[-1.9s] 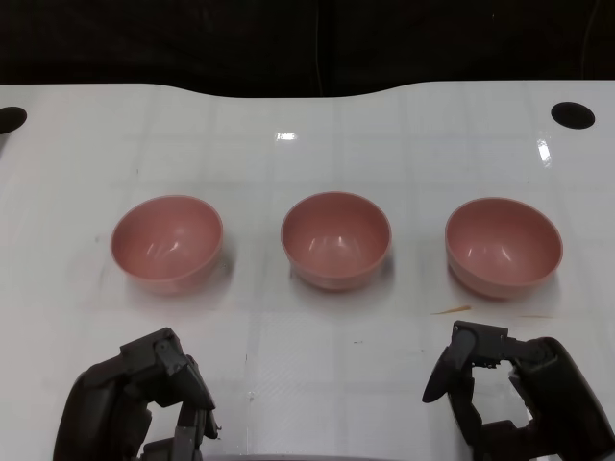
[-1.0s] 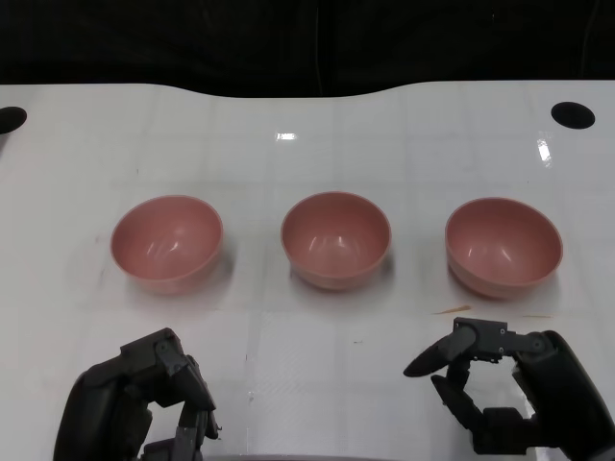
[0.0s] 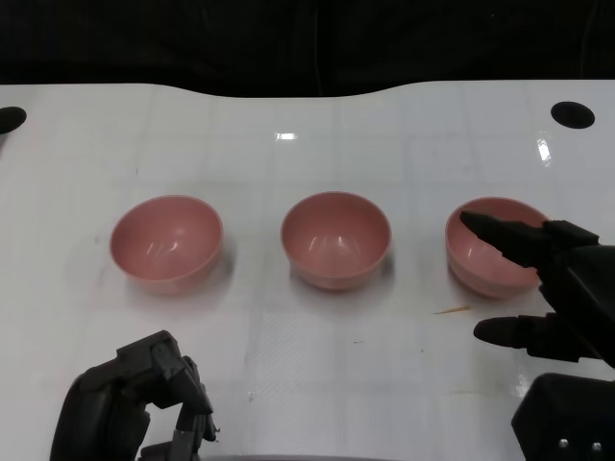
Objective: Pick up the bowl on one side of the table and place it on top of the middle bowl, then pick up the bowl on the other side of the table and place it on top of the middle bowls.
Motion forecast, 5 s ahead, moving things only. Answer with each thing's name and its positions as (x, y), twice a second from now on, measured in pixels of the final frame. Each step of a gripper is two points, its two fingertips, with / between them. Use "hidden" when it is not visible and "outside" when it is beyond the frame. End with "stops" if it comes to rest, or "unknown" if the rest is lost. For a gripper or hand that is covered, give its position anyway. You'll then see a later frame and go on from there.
pink bowl: (504, 247) (504, 247) (503, 242) (503, 238) (498, 223) (438, 172) (383, 152) (360, 191) (337, 230) (332, 236) (332, 234)
left gripper: (187, 360)/(210, 412) (185, 360)/(209, 412) (188, 361)/(212, 414) (190, 362)/(215, 415) (193, 362)/(217, 416) (194, 362)/(219, 414) (195, 361)/(222, 413) (198, 361)/(226, 412) (201, 360)/(231, 411) (202, 361)/(232, 412) (198, 353)/(228, 402)
right gripper: (474, 331)/(460, 214) (472, 307)/(450, 201) (476, 300)/(464, 220) (481, 292)/(479, 240) (476, 277)/(481, 244) (421, 235)/(429, 200) (374, 219)/(377, 181) (358, 253)/(348, 211) (343, 287)/(318, 241) (328, 286)/(294, 226) (339, 305)/(304, 227)

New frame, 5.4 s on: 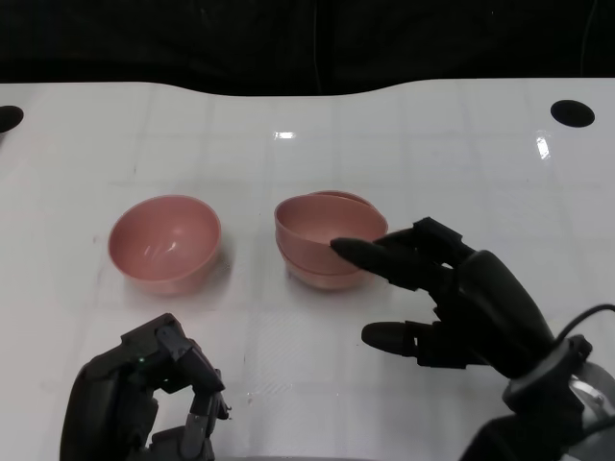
pink bowl: (167, 244) (167, 244) (167, 244) (167, 244) (167, 244) (165, 245) (160, 238) (154, 199) (169, 142) (215, 123) (256, 158)
left gripper: (191, 343)/(223, 389) (188, 340)/(219, 380) (219, 358)/(232, 321) (196, 321)/(202, 220) (189, 303)/(189, 206) (184, 299)/(184, 233) (182, 291)/(185, 257) (187, 255)/(184, 224) (198, 207)/(190, 173) (233, 189)/(225, 154) (262, 212)/(265, 182)
right gripper: (361, 334)/(330, 243) (412, 364)/(385, 340) (451, 383)/(426, 400) (465, 380)/(442, 405) (466, 377)/(443, 402) (464, 376)/(441, 401) (464, 378)/(440, 403) (463, 378)/(440, 403) (460, 378)/(437, 403) (457, 378)/(433, 403) (455, 378)/(431, 402)

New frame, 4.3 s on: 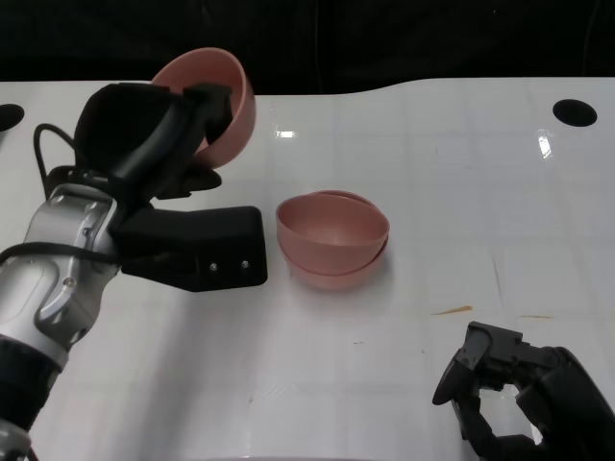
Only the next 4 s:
pink bowl: (199, 109) (240, 144) (280, 179) (309, 204) (319, 214) (330, 224) stops
left gripper: (221, 180)/(209, 142) (250, 203)/(249, 171) (279, 225)/(289, 200) (299, 244)/(321, 214) (306, 256)/(340, 206) (312, 268)/(359, 199) (314, 279)/(353, 158) (270, 297)/(284, 191) (238, 352)/(251, 323)

